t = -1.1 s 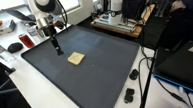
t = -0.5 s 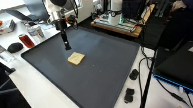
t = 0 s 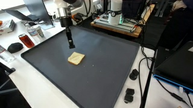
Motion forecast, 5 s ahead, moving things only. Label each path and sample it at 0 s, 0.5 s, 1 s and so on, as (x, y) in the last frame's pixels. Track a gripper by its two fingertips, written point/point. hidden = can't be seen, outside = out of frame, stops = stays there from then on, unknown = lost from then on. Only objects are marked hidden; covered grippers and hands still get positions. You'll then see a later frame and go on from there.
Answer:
gripper: (72, 45)/(72, 45) (75, 45)/(75, 46) (76, 45)/(76, 46) (75, 43)/(76, 45) (81, 44)/(82, 46) (85, 46)/(86, 47) (85, 47)/(87, 49) (80, 50)/(82, 52) (74, 52)/(75, 54) (68, 50)/(69, 52) (65, 45)/(66, 46)

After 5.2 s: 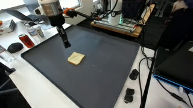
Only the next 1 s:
gripper: (66, 43)/(67, 44) (71, 37)/(72, 38) (75, 33)/(76, 33)

